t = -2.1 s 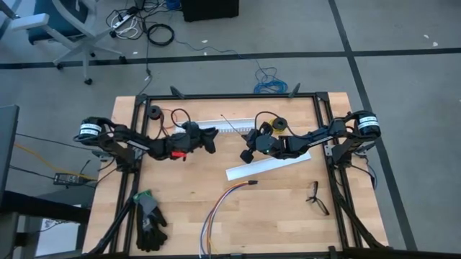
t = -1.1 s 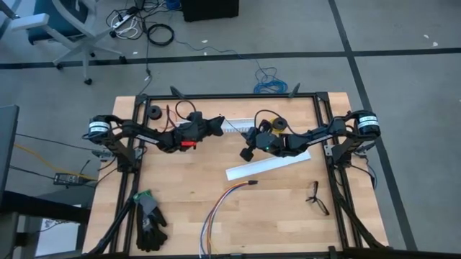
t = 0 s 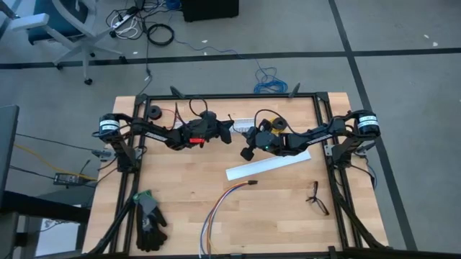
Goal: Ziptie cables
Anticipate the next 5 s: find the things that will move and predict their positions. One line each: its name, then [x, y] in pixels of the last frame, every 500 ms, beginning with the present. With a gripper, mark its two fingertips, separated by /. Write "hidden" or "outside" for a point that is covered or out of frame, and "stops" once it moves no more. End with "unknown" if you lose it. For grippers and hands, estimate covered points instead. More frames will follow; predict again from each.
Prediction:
black zip tie: [243, 137] [239, 147] [234, 148] [231, 147] [229, 147] [226, 147] [227, 145] [227, 140] [224, 137] stops
robot's left gripper: [234, 121]/[234, 121] [236, 127]/[236, 127] [231, 126]/[231, 126] [230, 123]/[230, 123] [230, 124]/[230, 124] [228, 123]/[228, 123] [229, 121]/[229, 121] [229, 118]/[229, 118] [225, 117]/[225, 117] stops
robot's right gripper: [242, 134]/[242, 134] [238, 140]/[240, 136] [241, 142]/[242, 138] [235, 138]/[235, 136] [229, 141]/[228, 140] [228, 144]/[227, 143] [226, 147]/[225, 145] [225, 146]/[225, 146] [221, 150]/[221, 150] [218, 155]/[218, 155] [217, 159]/[217, 159]

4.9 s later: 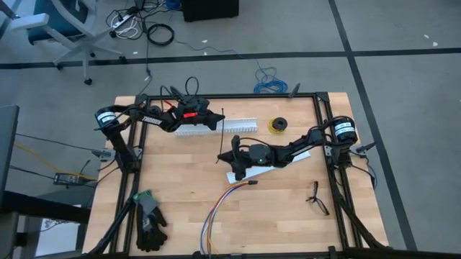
robot's left gripper: [224, 115]/[224, 115] [230, 120]/[230, 120] [228, 127]/[228, 127] [229, 129]/[229, 129] stops
robot's right gripper: [217, 160]/[217, 160] [218, 146]/[218, 146] [225, 144]/[225, 144] [227, 145]/[227, 145] [229, 144]/[229, 144] stops

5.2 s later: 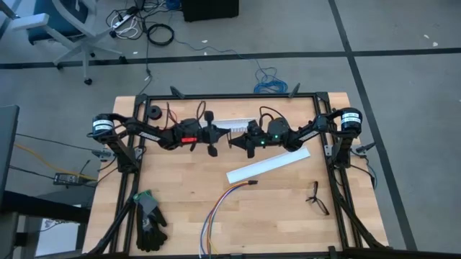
robot's left gripper: [230, 130]/[230, 131] [231, 134]/[231, 134] [230, 136]/[230, 136] [231, 136]/[231, 136] [231, 136]/[231, 136] [229, 141]/[229, 141] [229, 141]/[229, 141] [230, 140]/[230, 140] [229, 145]/[229, 145] stops
robot's right gripper: [229, 142]/[229, 142] [229, 137]/[229, 137] [230, 135]/[230, 135] [229, 139]/[230, 137] [231, 147]/[231, 144] [232, 143]/[231, 141] [229, 141]/[228, 139] [226, 139]/[226, 139] [229, 120]/[229, 120] [231, 118]/[231, 118] [235, 123]/[234, 121]

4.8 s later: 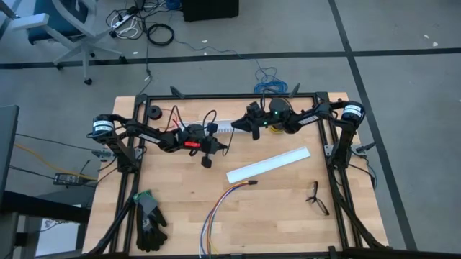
black zip tie: [229, 141] [228, 138] [212, 132] [208, 137] [209, 150] [209, 150] [209, 150] [208, 142] [211, 139] [218, 139] [224, 140]
multicolored cable bundle: [216, 210] [216, 210] [216, 210] [216, 210] [216, 210] [216, 210] [216, 210] [211, 209] [207, 208] stops
robot's left gripper: [228, 147]/[228, 147] [227, 144]/[227, 144] [211, 136]/[211, 136] [210, 144]/[210, 144] [211, 158]/[211, 158] [211, 157]/[211, 157] [210, 158]/[210, 158] [210, 153]/[210, 153] [214, 145]/[214, 145] [221, 147]/[221, 147] [227, 146]/[227, 146]
robot's right gripper: [232, 125]/[232, 123] [242, 118]/[241, 116] [259, 123]/[258, 120] [270, 154]/[271, 149] [269, 172]/[270, 168] [261, 183]/[262, 179] [252, 183]/[252, 180] [244, 178]/[244, 178] [230, 168]/[230, 168] [227, 164]/[227, 164] [228, 162]/[227, 156]

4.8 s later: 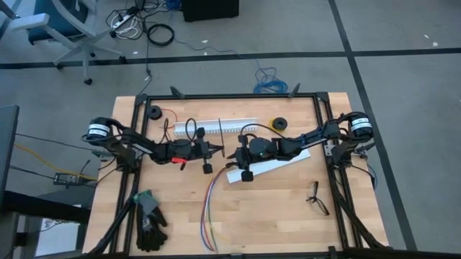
black zip tie: [221, 140] [229, 142] [231, 141] [232, 141] [232, 144] stops
robot's left gripper: [224, 147]/[224, 147] [232, 147]/[232, 147] [234, 148]/[234, 148] [234, 147]/[234, 147] [236, 147]/[236, 148] [235, 149]/[236, 154] [224, 148]/[225, 153] [223, 160]/[224, 165] [222, 166]/[223, 171] [223, 170]/[223, 170] [214, 164]/[215, 164]
robot's right gripper: [227, 163]/[226, 159] [238, 156]/[238, 151] [238, 161]/[238, 157] [233, 157]/[233, 154] [234, 155]/[234, 155] [236, 155]/[236, 155] [238, 154]/[238, 154] [246, 153]/[246, 153] [246, 153]/[246, 153] [241, 147]/[241, 145] [236, 149]/[236, 144]

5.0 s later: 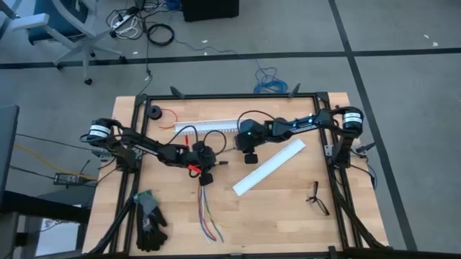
black zip tie: [231, 145] [231, 145] [232, 146] [229, 150] [226, 153] [226, 156] [228, 157] [230, 158] stops
multicolored cable bundle: [205, 198] [205, 198] [205, 194] [208, 191] stops
robot's left gripper: [214, 164]/[215, 164] [216, 164]/[216, 165] [217, 161]/[218, 161] [223, 153]/[223, 154] [228, 153]/[228, 154] [227, 156]/[227, 156] [228, 155]/[228, 155] [223, 156]/[223, 157] [227, 159]/[228, 159] stops
robot's right gripper: [236, 149]/[236, 144] [238, 150]/[237, 149] [231, 147]/[231, 147] [229, 156]/[229, 156] [228, 155]/[228, 154] [227, 160]/[226, 155] [229, 162]/[229, 158] [236, 156]/[236, 151] [238, 158]/[237, 152] [237, 157]/[237, 157] [236, 158]/[235, 156]

